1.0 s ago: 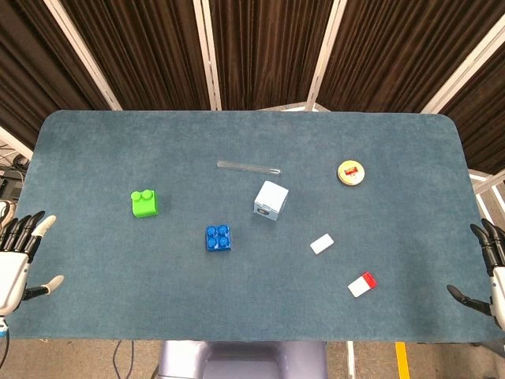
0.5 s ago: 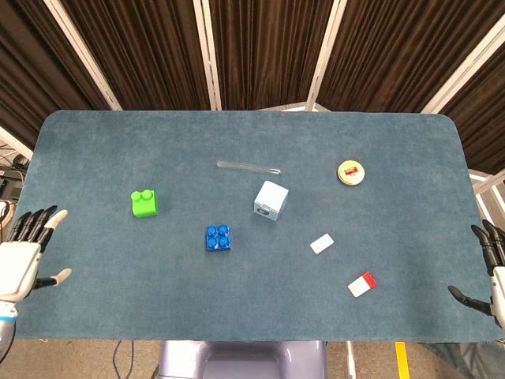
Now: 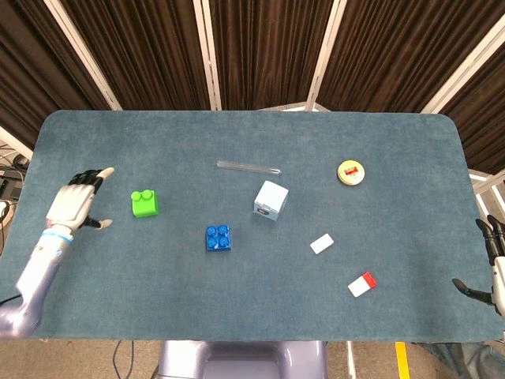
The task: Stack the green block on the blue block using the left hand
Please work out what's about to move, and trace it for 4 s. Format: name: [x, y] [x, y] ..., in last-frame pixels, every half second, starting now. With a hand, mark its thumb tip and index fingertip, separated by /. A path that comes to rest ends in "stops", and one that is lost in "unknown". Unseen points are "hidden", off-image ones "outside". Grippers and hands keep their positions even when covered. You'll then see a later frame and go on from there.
green block: [144, 204] [144, 204] [144, 204] [163, 206] [195, 222] [213, 231] [216, 233] stops
left robot hand: [111, 222]/[113, 169] [140, 216]/[147, 181] [150, 220]/[156, 192] [169, 220]/[174, 192] [202, 237]/[208, 208] [220, 247]/[227, 218] [222, 248]/[229, 220] [222, 248]/[230, 216] [217, 246]/[231, 197]
right robot hand: [453, 280]/[477, 220] [455, 283]/[478, 223] [459, 283]/[482, 224] [458, 283]/[481, 223] [462, 282]/[488, 223] [467, 281]/[495, 222] stops

